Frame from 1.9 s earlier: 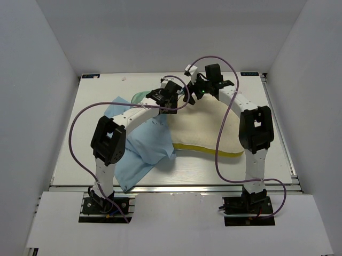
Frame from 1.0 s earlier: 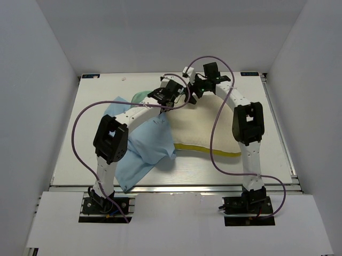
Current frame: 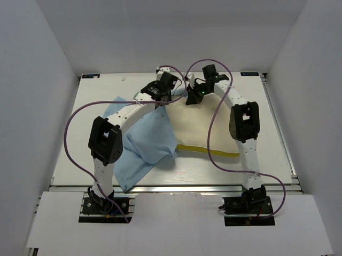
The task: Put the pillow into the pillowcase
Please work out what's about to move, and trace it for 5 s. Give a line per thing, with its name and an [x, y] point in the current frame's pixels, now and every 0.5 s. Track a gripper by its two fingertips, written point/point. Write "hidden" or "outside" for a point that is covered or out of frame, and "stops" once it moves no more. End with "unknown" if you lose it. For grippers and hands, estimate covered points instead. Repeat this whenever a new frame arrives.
cream pillow with yellow edge: [193, 123] [194, 129] [189, 131] [192, 127] [193, 128] [193, 135] [193, 136] [188, 137] [185, 131] [180, 122] [186, 115]
light blue pillowcase: [140, 137] [138, 136] [136, 125] [140, 120] [147, 113] [151, 118] [151, 120] [148, 121] [147, 115] [145, 107] [149, 102]
robot's left gripper: [163, 100]/[163, 100] [165, 95]/[165, 95] [175, 79]/[175, 79] [191, 80]/[191, 80] [200, 87]/[200, 87] [198, 101]/[198, 101] [198, 102]/[198, 102] [197, 100]/[197, 100] [201, 93]/[201, 93] [207, 94]/[207, 94] [212, 94]/[212, 94]
robot's right gripper: [186, 104]/[186, 104] [188, 101]/[188, 101] [177, 105]/[177, 104] [179, 92]/[180, 91] [180, 100]/[181, 98] [197, 107]/[208, 93] [232, 116]/[246, 110] [227, 131]/[229, 131] [217, 112]/[217, 112] [203, 102]/[203, 102] [220, 99]/[221, 99]

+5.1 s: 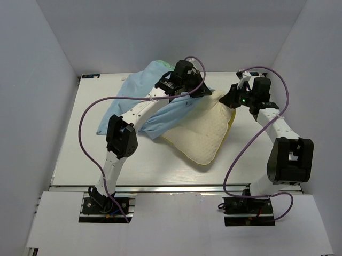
cream pillow with yellow edge: [187, 114] [180, 117] [179, 116] [179, 116] [179, 116] [179, 116] [179, 116] [180, 117] [177, 110] [166, 104] [165, 102]
light blue pillowcase: [149, 101] [150, 101] [151, 100] [151, 100] [151, 100] [151, 100] [151, 100] [150, 98] [143, 98] [139, 101] [141, 99]
robot's left gripper: [212, 94]/[212, 94] [203, 102]/[214, 100] [161, 101]/[178, 102] [141, 143]/[158, 143] [141, 137]/[155, 136] [144, 128]/[147, 128] [146, 130]/[146, 130] [149, 125]/[149, 125] [152, 125]/[152, 125] [159, 115]/[159, 115] [170, 108]/[170, 108]
robot's right gripper: [220, 100]/[220, 99] [219, 110]/[220, 109] [217, 107]/[227, 104] [221, 114]/[233, 104] [213, 135]/[222, 124] [211, 154]/[216, 138] [195, 161]/[198, 144] [184, 162]/[190, 146] [191, 143]/[191, 142] [177, 116]/[178, 115] [176, 112]/[177, 110]

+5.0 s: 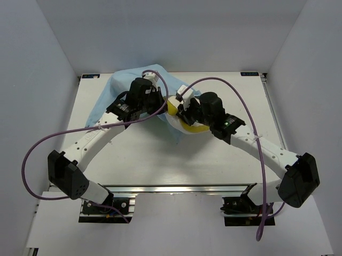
cream pillow with yellow edge: [166, 102] [155, 100] [149, 123] [150, 130] [156, 132] [156, 132] [156, 132] [156, 132] [155, 128] [154, 123] [158, 112]
light blue pillowcase: [141, 98] [136, 104] [125, 134] [125, 138] [126, 139] [126, 139] [126, 139] [127, 139] [129, 134] [131, 129] [147, 112]
robot's left gripper: [170, 108]/[170, 108] [186, 107]/[186, 107] [173, 130]/[173, 130] [169, 157]/[177, 154] [153, 132]/[169, 129] [155, 122]/[172, 121] [158, 106]/[174, 105] [160, 107]/[165, 107] [166, 103]/[166, 103] [177, 83]/[177, 83] [190, 72]/[190, 72]
robot's right gripper: [176, 113]/[177, 112] [177, 98]/[178, 97] [176, 119]/[177, 117] [191, 149]/[192, 133] [198, 130]/[205, 116] [191, 110]/[203, 109] [189, 112]/[200, 112] [188, 112]/[197, 113] [189, 112]/[189, 112] [185, 100]/[185, 100] [177, 97]/[178, 97]

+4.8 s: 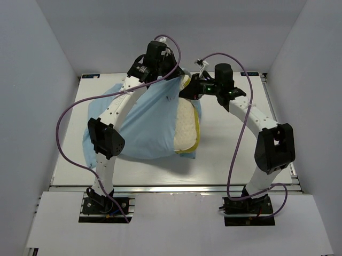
cream pillow with yellow edge: [154, 118] [164, 104] [168, 101] [168, 103] [168, 104] [168, 104] [168, 104] [166, 103] [162, 101] [161, 99] [161, 98]
light blue pillowcase: [141, 119] [155, 103] [156, 98] [155, 100] [154, 100] [154, 100] [154, 100] [154, 100] [151, 99] stops
robot's left gripper: [185, 74]/[185, 74] [204, 74]/[204, 74] [205, 95]/[205, 95] [201, 90]/[214, 85] [171, 115]/[188, 117] [159, 150]/[176, 151] [173, 140]/[180, 140] [176, 139]/[176, 138] [172, 135]/[172, 135] [175, 134]/[175, 134] [159, 147]/[177, 146]
robot's right gripper: [177, 95]/[178, 94] [186, 97]/[188, 96] [201, 93]/[206, 93] [206, 105]/[215, 101] [210, 126]/[218, 115] [203, 135]/[212, 133] [200, 130]/[209, 132] [192, 127]/[201, 130] [192, 123]/[192, 123] [191, 113]/[192, 113] [190, 113]/[190, 113]

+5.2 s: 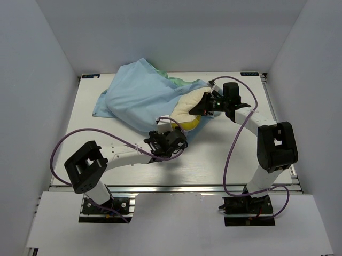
cream pillow with yellow edge: [160, 98] [160, 98] [160, 98] [160, 97] [143, 107] [132, 115] [146, 119] [168, 108] [180, 107] [188, 108] [189, 108]
light blue pillowcase: [150, 99] [150, 99] [151, 99] [153, 101] [140, 113] [129, 124] [142, 125] [162, 113] [172, 111] [179, 112] [180, 112]
robot's left gripper: [162, 143]/[179, 140] [164, 139]/[177, 135] [168, 130]/[168, 130] [174, 126]/[174, 126] [181, 130]/[181, 130] [171, 118]/[171, 118] [181, 128]/[181, 128] [188, 122]/[188, 122] [169, 124]/[183, 122] [124, 138]/[137, 131] [124, 146]/[134, 140]
robot's right gripper: [189, 112]/[190, 112] [189, 112]/[190, 112] [189, 112]/[190, 112] [190, 112]/[191, 112] [169, 109]/[170, 109] [166, 115]/[167, 115] [182, 128]/[182, 127] [202, 113]/[203, 112] [219, 121]/[220, 120] [228, 118]/[229, 118] [228, 118]/[229, 118]

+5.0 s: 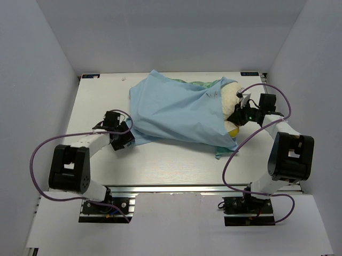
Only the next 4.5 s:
cream pillow with yellow edge: [189, 108] [189, 108] [189, 108] [188, 108] [187, 113] [184, 119] [174, 120] [168, 120] stops
light blue pillowcase: [180, 112] [180, 111] [180, 108] [177, 109] [170, 116] [165, 126] [154, 128] [146, 128] stops
robot's left gripper: [124, 146]/[134, 140] [131, 138]/[131, 138] [114, 103]/[114, 103] [110, 101]/[110, 101] [104, 107]/[104, 107] [104, 131]/[118, 120] [148, 107]/[162, 100] [173, 90]/[187, 86] [176, 90]/[189, 92] [179, 76]/[188, 86]
robot's right gripper: [228, 118]/[229, 118] [228, 118]/[229, 118] [231, 119]/[232, 119] [232, 119]/[233, 119] [232, 118]/[233, 118] [227, 119]/[228, 119] [215, 120]/[216, 120] [208, 123]/[208, 122] [208, 123]/[208, 123] [208, 126]/[208, 125]

